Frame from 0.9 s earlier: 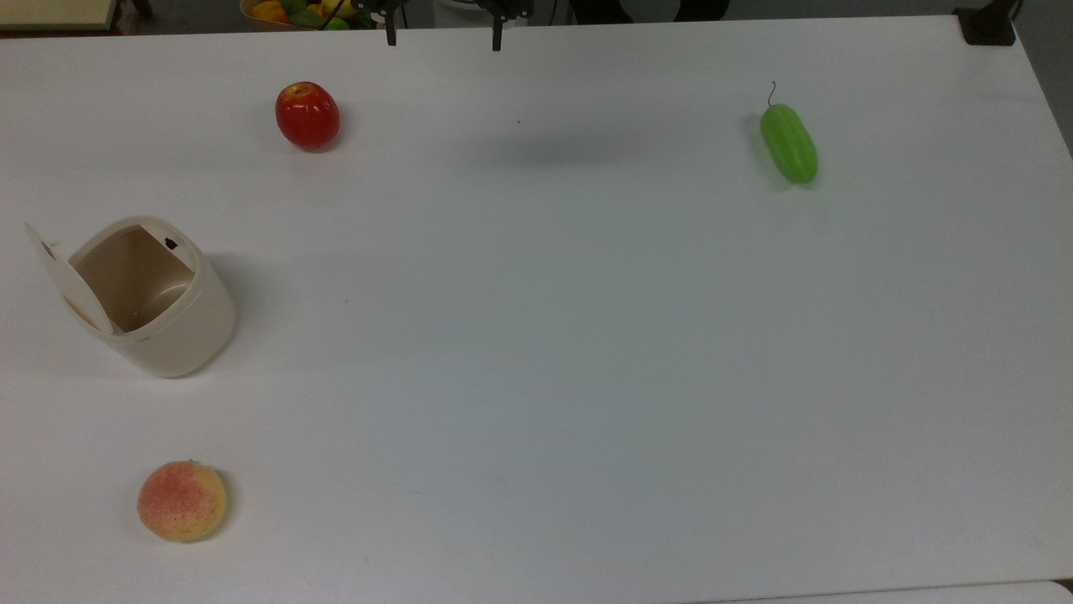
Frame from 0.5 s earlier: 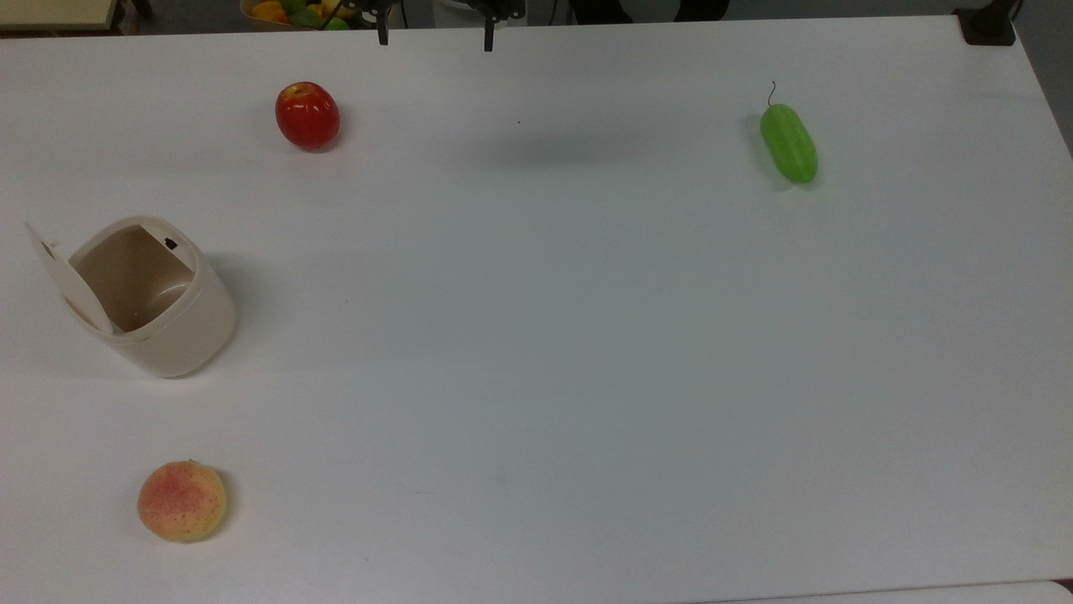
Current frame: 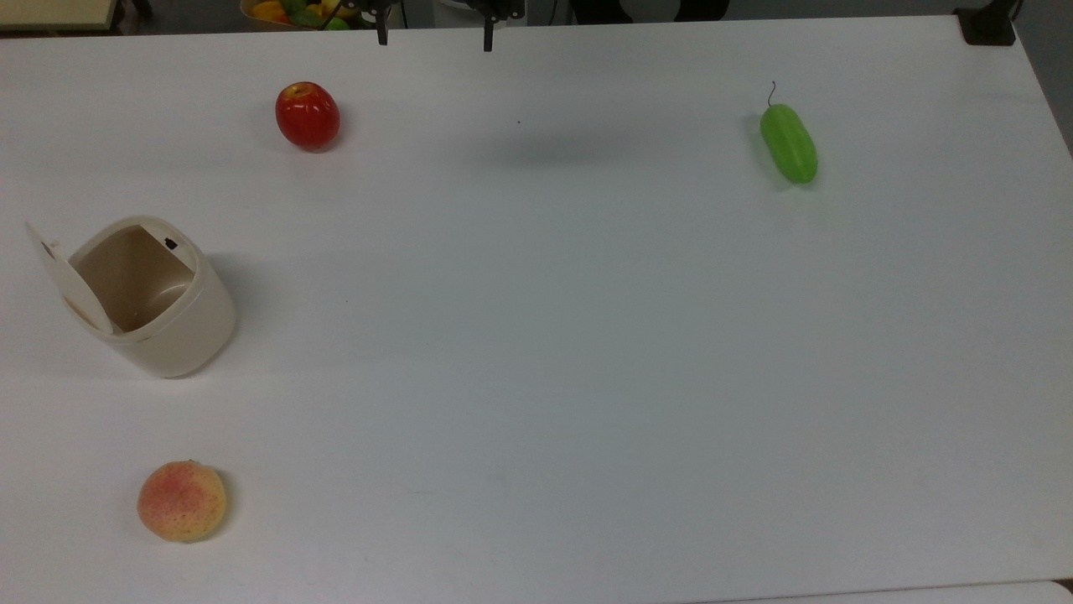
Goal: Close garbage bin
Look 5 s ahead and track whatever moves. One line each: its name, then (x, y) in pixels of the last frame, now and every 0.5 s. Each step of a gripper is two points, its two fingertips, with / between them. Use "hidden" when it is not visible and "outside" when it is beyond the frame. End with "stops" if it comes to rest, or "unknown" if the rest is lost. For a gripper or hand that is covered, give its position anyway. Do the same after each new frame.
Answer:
white garbage bin lid: (70, 280) (70, 280) (70, 280) (70, 280) (70, 280) (70, 280) (70, 280) (70, 280) (73, 281) (93, 278) (116, 276)
gripper: (386, 39)/(480, 45) (385, 39)/(480, 45) (395, 44)/(470, 49) (433, 54)/(434, 54) (375, 61)/(376, 61) (220, 113)/(221, 113) (79, 160)/(79, 160) outside (13, 262)/(13, 262) (71, 264)/(72, 264) (115, 249)/(115, 249)

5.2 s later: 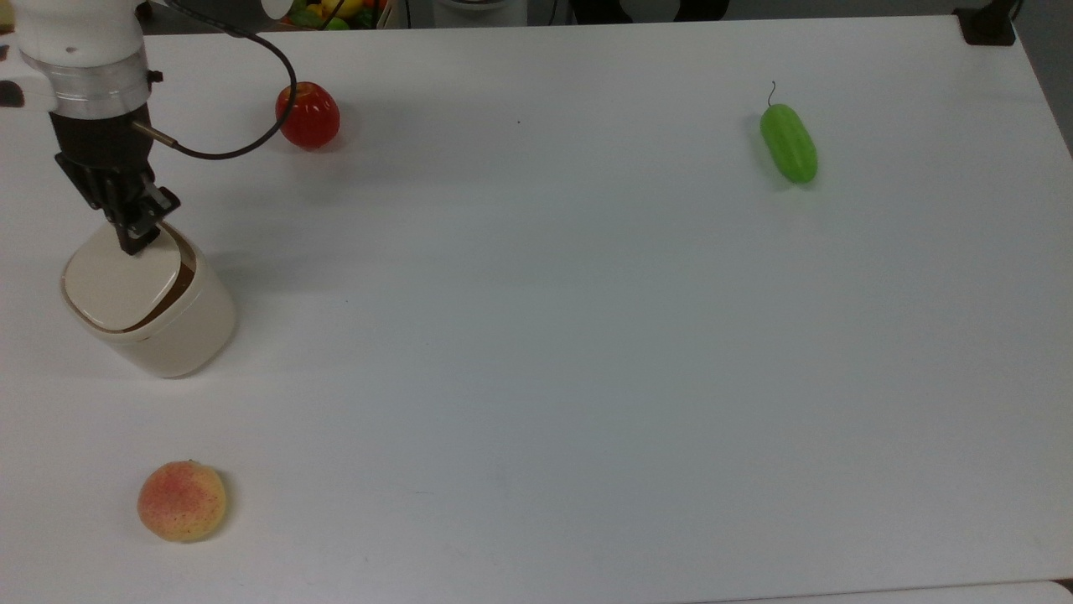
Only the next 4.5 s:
gripper: (137, 249)/(137, 249) (156, 252)/(157, 252) (159, 254)/(160, 254) (159, 254)/(160, 254) (159, 254)/(160, 254) (158, 253)/(159, 253) (298, 192)/(299, 192) (440, 87)/(440, 87) (426, 44)/(460, 43) (392, 30)/(487, 30)

